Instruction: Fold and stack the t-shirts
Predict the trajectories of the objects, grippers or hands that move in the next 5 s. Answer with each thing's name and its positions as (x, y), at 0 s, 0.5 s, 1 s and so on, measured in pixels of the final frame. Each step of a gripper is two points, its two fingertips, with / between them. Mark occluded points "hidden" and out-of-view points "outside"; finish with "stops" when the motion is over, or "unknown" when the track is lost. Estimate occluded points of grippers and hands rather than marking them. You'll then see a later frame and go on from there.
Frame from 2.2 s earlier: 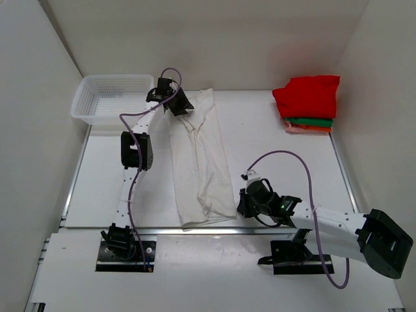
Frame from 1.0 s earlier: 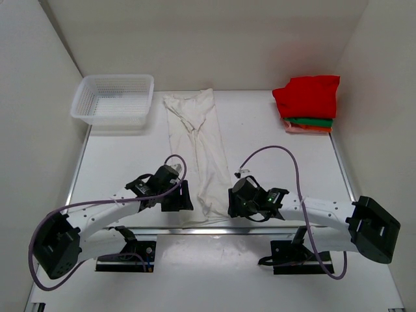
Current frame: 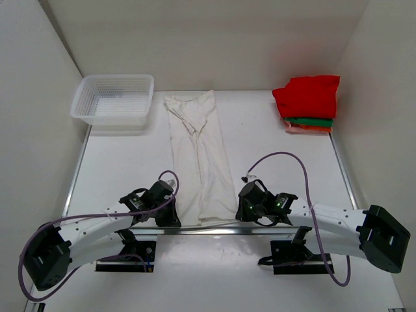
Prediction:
white t-shirt: (201, 160) (199, 152) (198, 142) (198, 136) (198, 135) (198, 135) (198, 136) (201, 152) (201, 167) (200, 160) (200, 156)
robot's left gripper: (180, 225)/(180, 225) (186, 199)/(186, 199) (176, 170)/(176, 170) (175, 146)/(176, 145) (163, 137)/(167, 134) (172, 181)/(181, 176) (177, 173)/(185, 167) (178, 186)/(178, 186) (172, 201)/(172, 201) (169, 169)/(169, 169) (174, 144)/(174, 144)
robot's right gripper: (237, 217)/(238, 217) (229, 203)/(231, 202) (228, 158)/(229, 158) (223, 136)/(224, 136) (228, 126)/(238, 128) (226, 164)/(238, 166) (227, 165)/(236, 168) (231, 188)/(232, 189) (232, 203)/(233, 203) (233, 169)/(234, 169) (229, 139)/(230, 140)

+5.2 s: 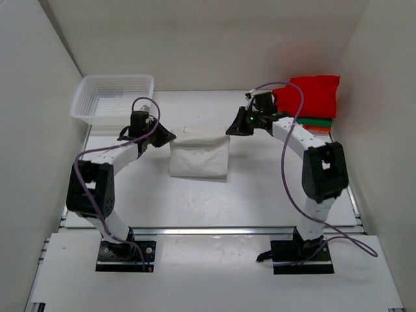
white t-shirt: (200, 155) (201, 148) (201, 148) (199, 148) (201, 147) (220, 138) (259, 122) (293, 97) (303, 94) (305, 93) (306, 92)
robot's left gripper: (173, 137)/(174, 136) (160, 118)/(162, 115) (184, 134)/(187, 131) (181, 142)/(183, 139) (180, 143)/(182, 141) (170, 144)/(173, 141) (168, 148)/(170, 145) (168, 148)/(170, 145) (170, 151)/(172, 148) (170, 153)/(173, 151) (164, 164)/(177, 154)
robot's right gripper: (227, 133)/(228, 133) (223, 112)/(232, 115) (225, 141)/(237, 145) (206, 146)/(218, 151) (210, 148)/(212, 148) (231, 128)/(232, 128) (268, 114)/(271, 113) (310, 86)/(312, 86) (321, 93)/(323, 93) (324, 93)/(326, 94) (324, 88)/(347, 92)

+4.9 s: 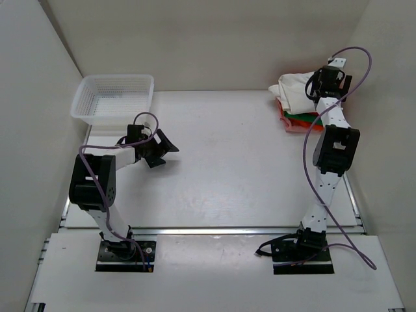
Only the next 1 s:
robot's left gripper: (165, 161)/(177, 150) (156, 171)/(173, 167) (151, 179)/(169, 180)
robot's right gripper: (322, 90)/(344, 94) (316, 100)/(344, 106) (280, 167)/(306, 167)

